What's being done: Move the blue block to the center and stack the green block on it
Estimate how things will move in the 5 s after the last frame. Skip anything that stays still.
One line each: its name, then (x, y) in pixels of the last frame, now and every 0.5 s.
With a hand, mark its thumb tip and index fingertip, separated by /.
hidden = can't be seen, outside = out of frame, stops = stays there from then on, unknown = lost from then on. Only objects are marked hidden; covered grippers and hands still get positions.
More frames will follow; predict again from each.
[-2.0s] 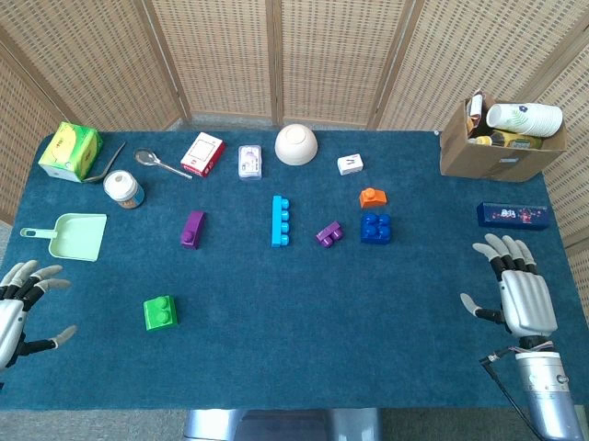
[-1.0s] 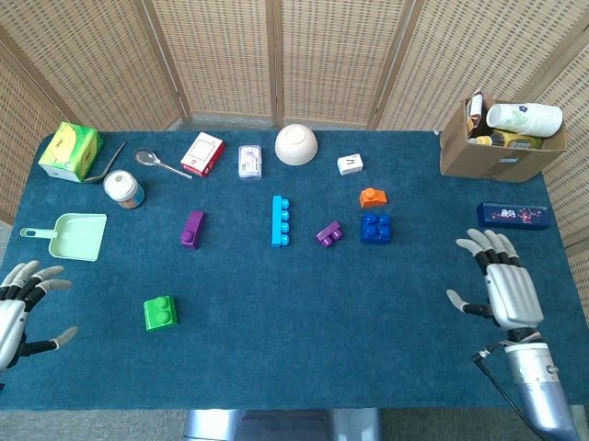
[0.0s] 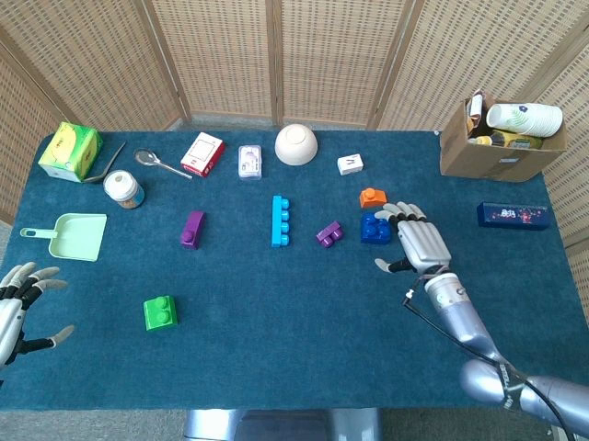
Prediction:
blue square block: (375, 229) (375, 229) (375, 229) (375, 229) (375, 229) (375, 229) (375, 231) (372, 235) (357, 251) (330, 277) (299, 299)
right robot hand: (376, 261)/(376, 215) (369, 250)/(368, 208) (369, 244)/(370, 204) (372, 244)/(374, 205) (374, 244)/(375, 207) (374, 244)/(375, 211) (378, 245)/(375, 215) (376, 249)/(371, 219) (364, 267)/(353, 235) (340, 292)/(323, 260) (310, 313)/(290, 282)

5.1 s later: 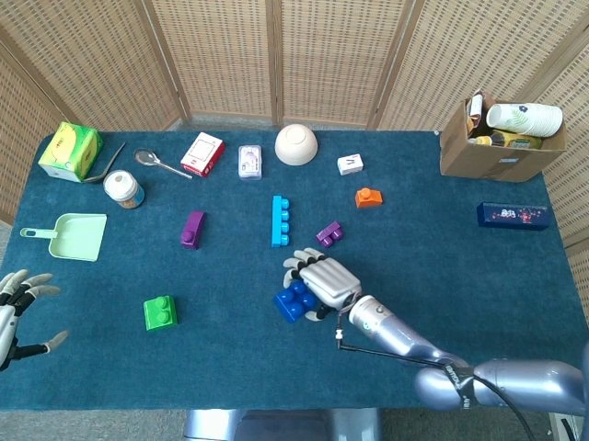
blue square block: (294, 301) (273, 307) (267, 306) (264, 302) stops
left robot hand: (66, 333)/(58, 290) (63, 337)/(55, 295) (61, 338)/(52, 296) (60, 339)/(51, 297) (62, 337)/(53, 294) (75, 333)/(69, 289) (91, 330)/(88, 286) (104, 325)/(102, 282) (111, 330)/(116, 287) (112, 337)/(128, 293) (115, 331)/(138, 288)
right robot hand: (306, 315)/(285, 285) (286, 319)/(264, 292) (279, 318)/(258, 288) (276, 315)/(256, 282) (285, 307)/(266, 266) (336, 266)/(328, 218) (427, 246)/(432, 199) (494, 258)/(512, 212) (522, 281)/(547, 235) (519, 285)/(544, 238) (517, 282)/(541, 237)

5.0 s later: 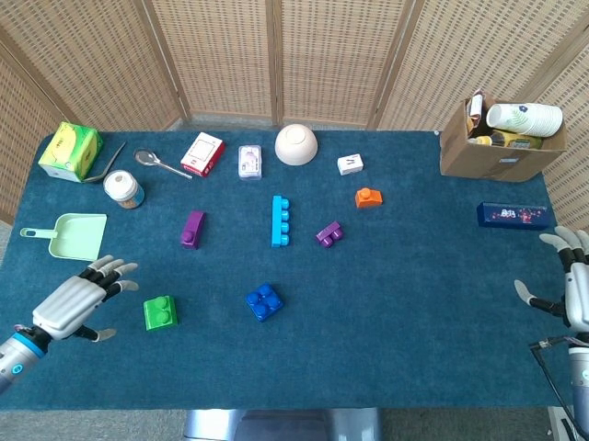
green block: (160, 313) (160, 313) (160, 313) (160, 313) (160, 314) (161, 314) (158, 309) (163, 294) (187, 286) (206, 287) (222, 292)
left robot hand: (115, 332)/(137, 288) (121, 329)/(156, 288) (133, 327)/(172, 288) (139, 328)/(177, 294) (143, 329)/(175, 299) (145, 328)/(174, 301) (143, 324)/(169, 293) (150, 312)/(172, 277) (175, 303)/(196, 268) (193, 304)/(215, 270) (210, 308)/(231, 275)
right robot hand: (516, 282)/(541, 237) (520, 281)/(546, 235) (528, 280)/(557, 235) (537, 280)/(569, 236) (546, 280)/(581, 236) (554, 281)/(587, 237) (546, 280)/(582, 235) (539, 281)/(574, 237) (535, 282)/(567, 237) stops

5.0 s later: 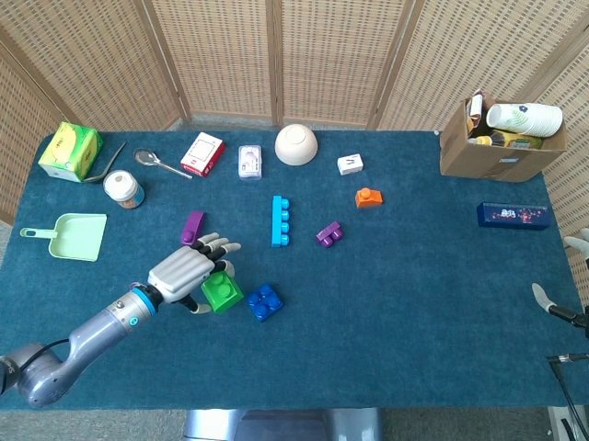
green block: (222, 292) (235, 298) (245, 300) (251, 300) (256, 300) stops
left robot hand: (210, 308)/(231, 275) (223, 314)/(245, 281) (235, 316)/(254, 282) (241, 317)/(260, 283) (247, 316)/(265, 282) (250, 314)/(268, 282) (252, 315)/(271, 284) (253, 316)/(271, 285) (252, 317)/(271, 287) (251, 318)/(271, 287) (249, 316)/(281, 268)
right robot hand: (534, 285)/(565, 240) (539, 288)/(572, 242) (542, 292)/(576, 246) (548, 296)/(580, 250) (549, 297)/(583, 251) (552, 299)/(586, 253) (556, 300)/(587, 254) stops

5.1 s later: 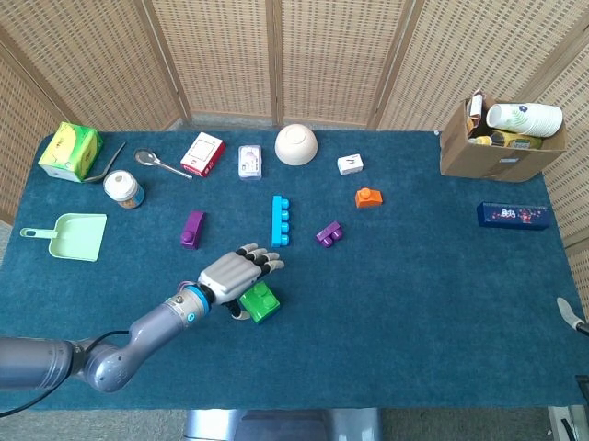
left robot hand: (248, 316)/(283, 266) (266, 316)/(276, 272) (268, 320)/(281, 275) (280, 324)/(293, 277) (285, 329)/(299, 281) (285, 333)/(300, 284) (283, 333)/(298, 285) (282, 333)/(297, 284) (283, 336)/(297, 287) (281, 329)/(296, 279) (279, 312)/(293, 259)

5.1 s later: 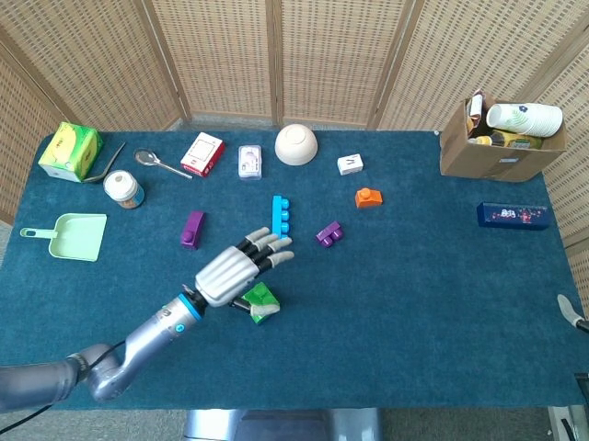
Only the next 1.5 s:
left robot hand: (278, 309)/(293, 255) (191, 286)/(196, 234) (89, 296)/(83, 251) (40, 317)/(30, 276)
right robot hand: (560, 297)/(587, 253) (545, 286)/(578, 241) (521, 285)/(547, 239) (505, 290)/(525, 243)

